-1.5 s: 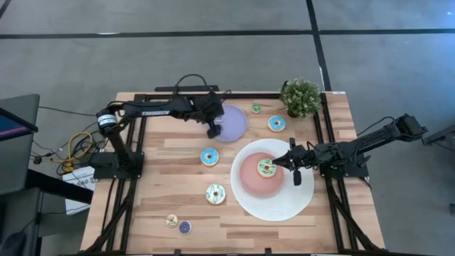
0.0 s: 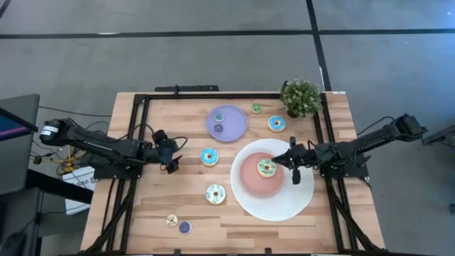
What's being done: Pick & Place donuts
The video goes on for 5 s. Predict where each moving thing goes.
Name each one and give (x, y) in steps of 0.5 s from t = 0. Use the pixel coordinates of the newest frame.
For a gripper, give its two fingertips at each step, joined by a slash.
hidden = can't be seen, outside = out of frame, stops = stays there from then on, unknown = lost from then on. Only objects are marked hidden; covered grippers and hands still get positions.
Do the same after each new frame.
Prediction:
white donut with blue stripes: (215, 194) (215, 194) (215, 194) (215, 194) (215, 194) (215, 194) (229, 184) (242, 174) (249, 172) stops
robot's left gripper: (177, 142)/(182, 155) (184, 146)/(187, 160) (184, 150)/(186, 164) (185, 155)/(186, 169) stops
robot's right gripper: (271, 160)/(271, 160) (256, 148)/(257, 144) (224, 169)/(227, 159) (218, 190)/(222, 180) (217, 192)/(221, 183) (216, 193)/(219, 186) (218, 187)/(219, 183) (245, 176)/(247, 172) (250, 170)/(252, 167) stops

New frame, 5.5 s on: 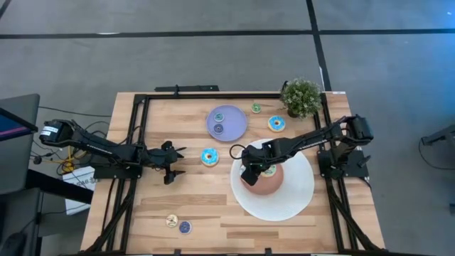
robot's left gripper: (185, 158)/(186, 172) (185, 158)/(186, 172) (185, 158)/(186, 172) (185, 158)/(186, 172) (185, 159)/(186, 173) (185, 159)/(186, 172) (185, 159)/(186, 172) (186, 158)/(187, 172) (191, 152)/(193, 166) (184, 158)/(187, 173) (174, 191)/(172, 208)
robot's right gripper: (250, 171)/(252, 169) (251, 171)/(253, 168) (250, 171)/(254, 165) (250, 170)/(255, 165) (250, 168)/(254, 164) (252, 164)/(253, 162) (255, 162)/(255, 162) (259, 159)/(259, 158) (263, 159)/(264, 158) (265, 153)/(265, 153) (266, 154)/(267, 154)

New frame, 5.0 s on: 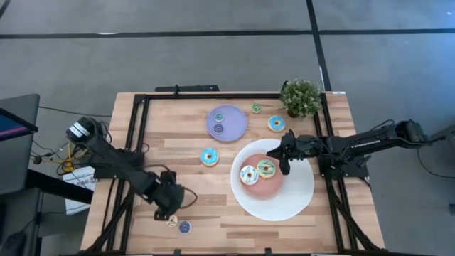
small cream striped donut: (171, 220) hidden hidden hidden hidden hidden hidden (216, 115) (227, 112) hidden hidden
robot's left gripper: (174, 191)/(172, 208) (169, 205)/(166, 222) (175, 208)/(171, 225) (178, 209)/(173, 225) (178, 209)/(174, 222) (181, 205)/(179, 216) (193, 174)/(192, 185) (214, 115)/(217, 125) (226, 109)/(229, 117) (228, 113)/(231, 120) (228, 112)/(232, 122)

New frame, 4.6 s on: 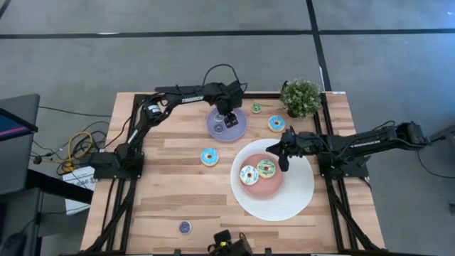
blue sprinkled donut: (277, 124) (277, 124) (277, 124) (277, 124) (277, 124) (277, 124) hidden hidden hidden hidden (272, 139)
robot's left gripper: (229, 113)/(232, 121) (227, 109)/(231, 120) (233, 107)/(235, 117) (214, 121)/(216, 129) (192, 130)/(195, 137) (185, 133)/(189, 140) stops
robot's right gripper: (266, 150)/(266, 149) (266, 150)/(266, 149) (266, 150)/(266, 149) (266, 152)/(266, 151) (265, 136)/(266, 134) (264, 129)/(272, 124) (264, 132)/(273, 129) (267, 125)/(276, 123) (268, 127)/(274, 125) (269, 126)/(271, 125) (269, 137)/(271, 136)

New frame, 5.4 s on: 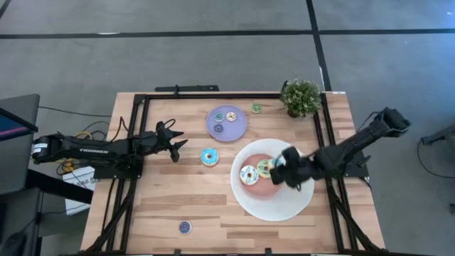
blue sprinkled donut: (277, 165) hidden hidden hidden hidden (267, 183) stops
robot's left gripper: (185, 133)/(188, 140) (185, 135)/(188, 141) (184, 135)/(188, 141) (183, 133)/(187, 139) (183, 133)/(187, 140) (183, 133)/(187, 140) (185, 134)/(188, 141) (184, 133)/(187, 139) (184, 131)/(188, 138) (194, 122)/(198, 129) (225, 112)/(229, 123)
robot's right gripper: (275, 170)/(277, 169) (274, 185)/(275, 185) (266, 188)/(267, 188) (264, 188)/(266, 187) (262, 189)/(267, 186) (262, 187)/(273, 181) (281, 167)/(289, 162) (278, 155)/(281, 152) (273, 139)/(275, 135) stops

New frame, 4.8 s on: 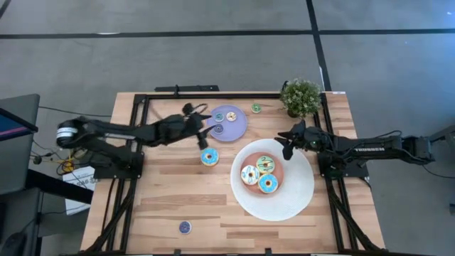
robot's left gripper: (212, 116)/(215, 124) (237, 100)/(242, 114) (254, 96)/(259, 110) (244, 95)/(253, 107) (246, 109)/(251, 124) (218, 131)/(223, 146) (184, 131)/(193, 145) (181, 132)/(189, 144) stops
robot's right gripper: (274, 138)/(277, 134) (274, 138)/(276, 134) (274, 139)/(276, 135) (273, 138)/(275, 134) (273, 138)/(275, 135) (273, 136)/(275, 133) (255, 126)/(262, 117) (246, 120)/(252, 108) (256, 115)/(258, 104) (254, 116)/(257, 105) (255, 114)/(261, 105)

